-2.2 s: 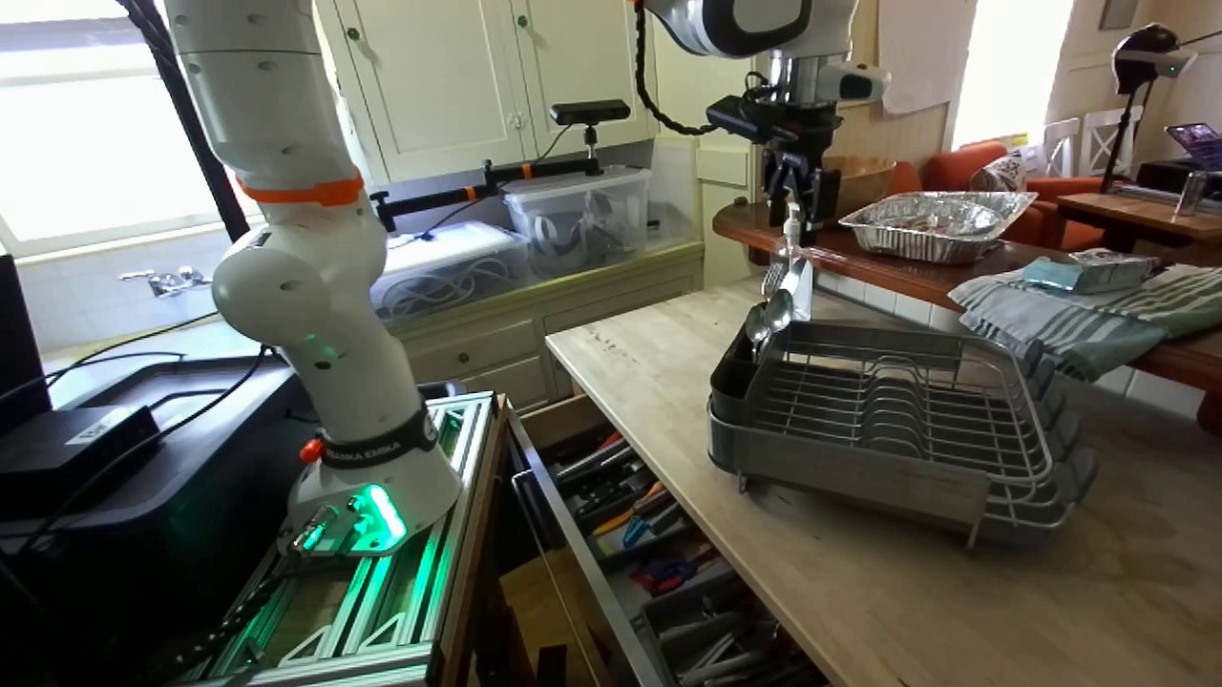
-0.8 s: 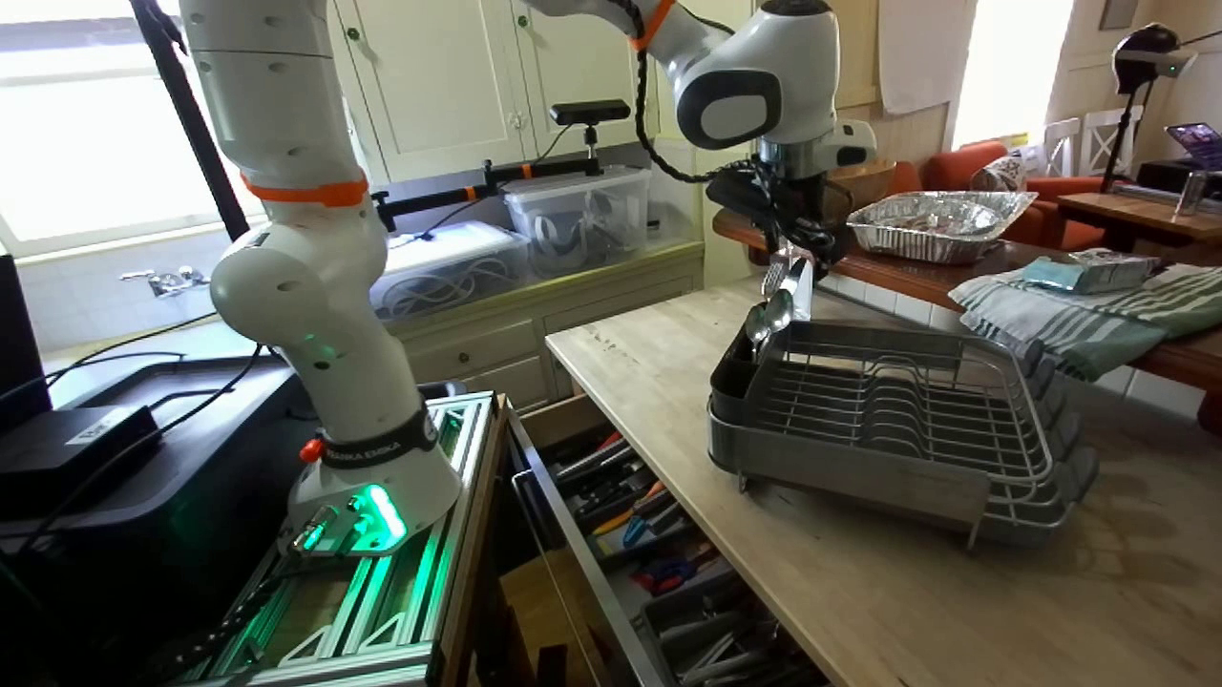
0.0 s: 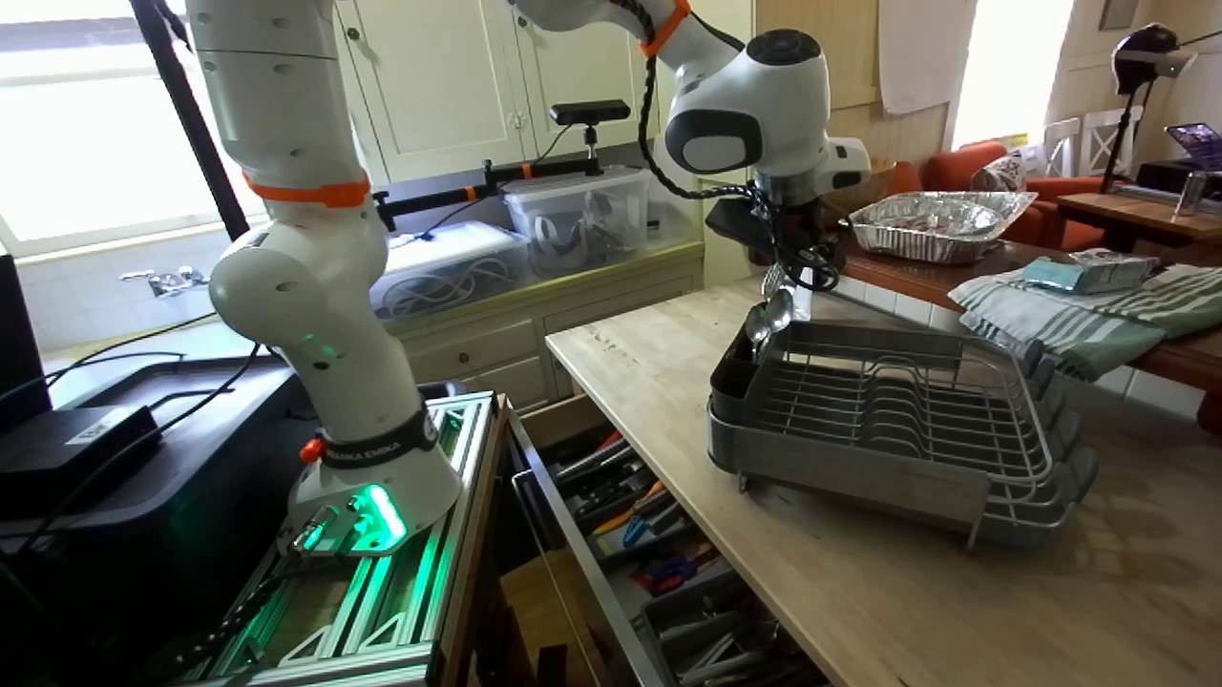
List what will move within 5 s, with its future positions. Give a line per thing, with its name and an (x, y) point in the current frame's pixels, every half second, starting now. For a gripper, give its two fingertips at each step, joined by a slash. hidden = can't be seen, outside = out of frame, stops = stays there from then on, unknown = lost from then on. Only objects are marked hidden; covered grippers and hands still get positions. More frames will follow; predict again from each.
silver table knife: (773, 317) (773, 317) (775, 315) (779, 296) (783, 275) (781, 273) (779, 275) (778, 283) (776, 292) (775, 293) (775, 279)
gripper: (819, 284)/(775, 264) (804, 285)/(787, 276) (808, 281)/(795, 276) (814, 258)/(801, 253) (814, 235)/(801, 231) (811, 230)/(798, 226) (807, 231)/(794, 228) (801, 259)/(788, 254) (800, 258)/(788, 254) (798, 257)/(785, 254) (799, 239)/(786, 236)

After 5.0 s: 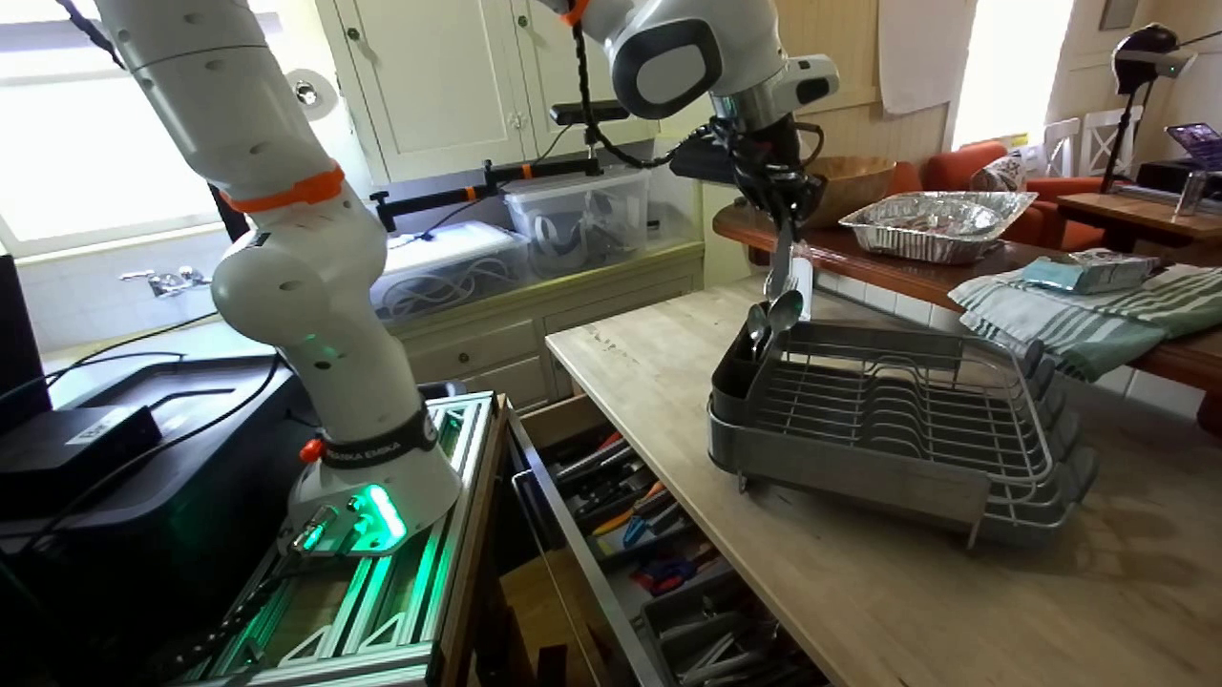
silver table knife: (775, 279) (776, 271) (777, 263) (777, 256) (770, 259) (758, 267) (758, 265) (759, 265) (753, 272) (754, 289) (756, 307)
gripper: (799, 239)/(786, 236) (802, 224)/(789, 222) (806, 208)/(793, 206) (807, 196)/(795, 195) (796, 199)/(783, 198) (787, 205)/(775, 204) (789, 205)/(776, 204) (790, 201)/(778, 200) (782, 210)/(770, 209) (780, 226)/(768, 224) (788, 249)/(776, 246)

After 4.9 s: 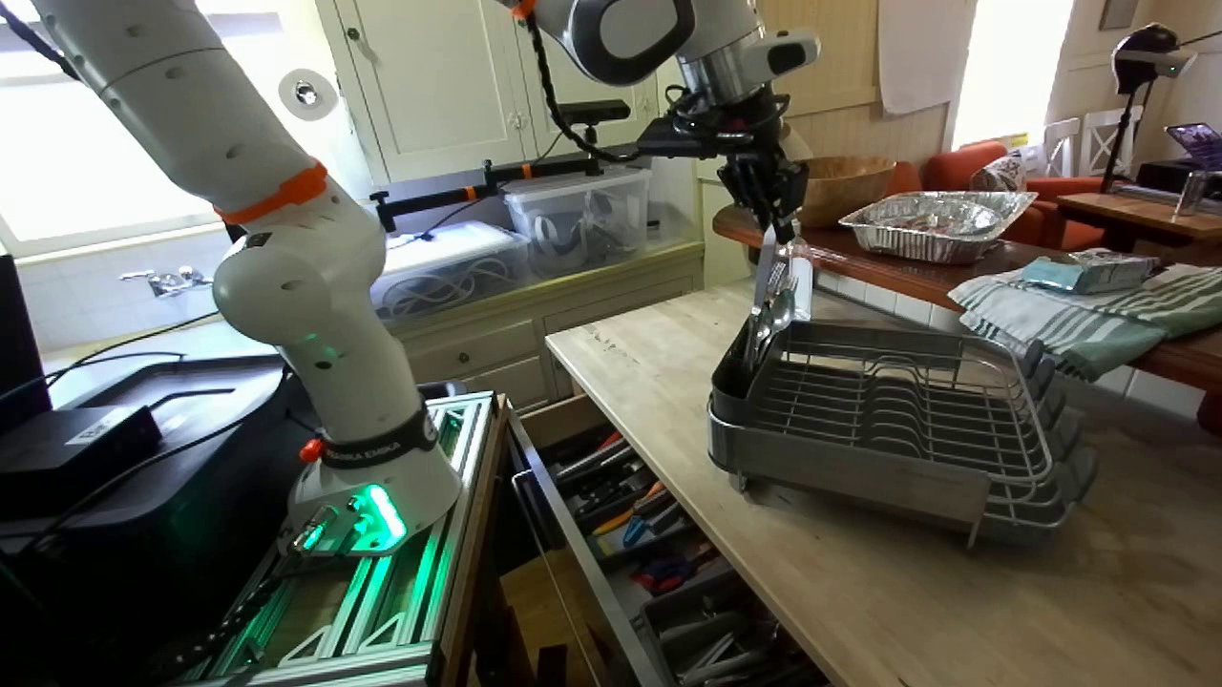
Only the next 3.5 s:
silver table knife: (756, 303) (754, 316) (751, 329) (750, 338) (756, 344) (760, 351) stops
gripper: (787, 242)/(774, 239) (787, 264)/(776, 260) (779, 275)/(768, 271) (776, 285)/(765, 281) (777, 287)/(763, 282) (789, 286)/(751, 272) (788, 275)/(745, 257) (763, 256)/(723, 236)

